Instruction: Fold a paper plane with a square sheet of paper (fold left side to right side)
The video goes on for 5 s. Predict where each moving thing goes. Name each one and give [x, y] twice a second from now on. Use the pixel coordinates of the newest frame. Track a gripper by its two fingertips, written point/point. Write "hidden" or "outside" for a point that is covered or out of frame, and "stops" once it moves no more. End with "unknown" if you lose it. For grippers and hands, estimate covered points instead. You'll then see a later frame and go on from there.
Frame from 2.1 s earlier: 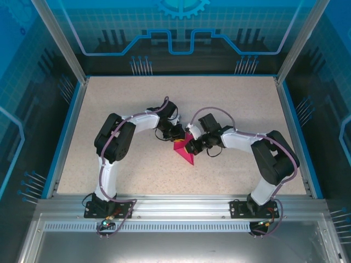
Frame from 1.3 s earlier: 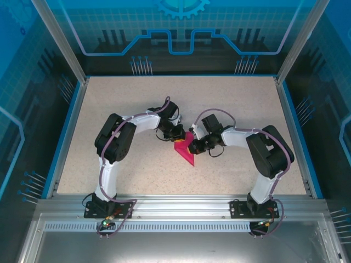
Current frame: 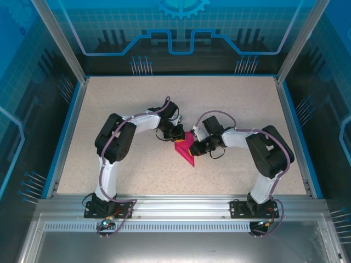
robot's left gripper: [182, 141]/[184, 141] [182, 141]/[184, 141] [182, 141]/[184, 141] [180, 141]/[184, 140] [178, 140]/[181, 140] [182, 149]/[185, 149] [181, 153]/[183, 152] stops
robot's right gripper: [190, 153]/[190, 153] [189, 151]/[189, 151] [190, 152]/[190, 152] [190, 152]/[190, 152] [190, 152]/[190, 152] [190, 152]/[190, 152] [190, 152]/[190, 152] [192, 147]/[196, 146] [186, 161]/[189, 160] [187, 163]/[191, 163] [190, 165]/[192, 165]

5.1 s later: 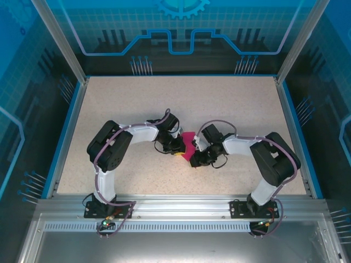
robot's left gripper: [182, 154]/[184, 153] [182, 154]/[184, 153] [182, 154]/[184, 153] [183, 153]/[185, 153] [187, 160]/[188, 160] [188, 161]/[189, 161] [183, 155]/[184, 155] [173, 148]/[175, 147] [161, 142]/[169, 138] [166, 149]/[175, 145] [174, 151]/[182, 148]
robot's right gripper: [191, 166]/[193, 166] [196, 167]/[198, 167] [193, 165]/[194, 165] [194, 165]/[194, 165] [194, 165]/[194, 165] [194, 165]/[194, 165] [194, 165]/[194, 165] [194, 165]/[194, 165] [193, 157]/[199, 156] [192, 153]/[196, 152] [196, 151]/[197, 150]

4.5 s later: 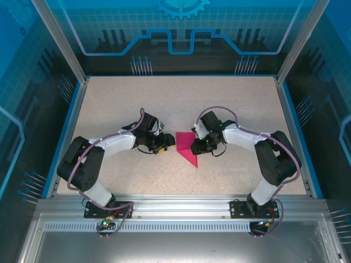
robot's left gripper: [167, 149]/[175, 145] [174, 151]/[182, 147] [181, 149]/[184, 147] [183, 149]/[184, 148] [183, 148]/[184, 148] [183, 148]/[184, 147] [182, 145]/[186, 144] [173, 138]/[182, 134] [172, 147]/[178, 144] [179, 147]/[184, 145] [183, 146]/[188, 145]
robot's right gripper: [193, 153]/[195, 152] [196, 151]/[197, 150] [196, 151]/[197, 151] [197, 153]/[203, 150] [189, 166]/[195, 160] [191, 163]/[196, 158] stops

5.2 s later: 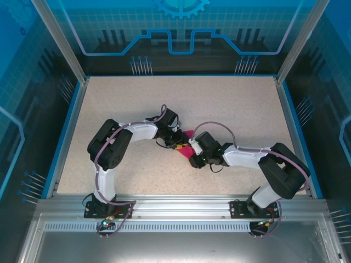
robot's left gripper: [184, 147]/[188, 145] [184, 147]/[188, 145] [185, 147]/[189, 146] [185, 148]/[189, 146] [185, 148]/[189, 146] [185, 148]/[189, 146] [185, 148]/[189, 146] [185, 144]/[190, 142] [192, 139]/[196, 137] [191, 145]/[195, 144] [191, 145]/[194, 144]
robot's right gripper: [192, 161]/[195, 159] [197, 150]/[201, 150] [192, 150]/[195, 150] [193, 149]/[193, 149] [195, 148]/[195, 148] [195, 150]/[196, 150] [197, 151]/[197, 151] [197, 151]/[197, 151] [197, 151]/[197, 151] [197, 151]/[197, 151] [198, 150]/[201, 150]

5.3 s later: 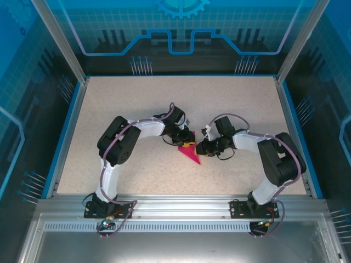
robot's left gripper: [191, 145]/[194, 144] [191, 145]/[194, 144] [190, 147]/[193, 146] [190, 147]/[193, 146] [190, 147]/[193, 146] [189, 147]/[193, 146] [183, 141]/[186, 140] [172, 132]/[176, 130] [186, 137]/[190, 136] [187, 144]/[191, 143] [185, 143]/[189, 142]
robot's right gripper: [195, 153]/[197, 154] [193, 156]/[195, 157] [195, 162]/[197, 162] [200, 170]/[202, 171] [195, 159]/[197, 159] [194, 164]/[196, 165] [194, 165]/[196, 165] [195, 165]/[196, 165] [196, 166]/[198, 166] [196, 166]/[198, 166] [196, 162]/[198, 162]

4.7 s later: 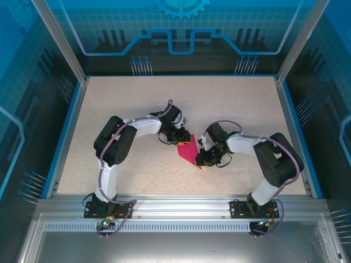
robot's right gripper: [196, 166]/[198, 166] [193, 156]/[194, 156] [189, 153]/[191, 153] [191, 155]/[192, 155] [195, 161]/[197, 161] [199, 166]/[200, 166] [203, 171]/[205, 172] [195, 160]/[197, 160] [188, 152]/[190, 152] [190, 155]/[192, 155] [200, 167]/[201, 168]

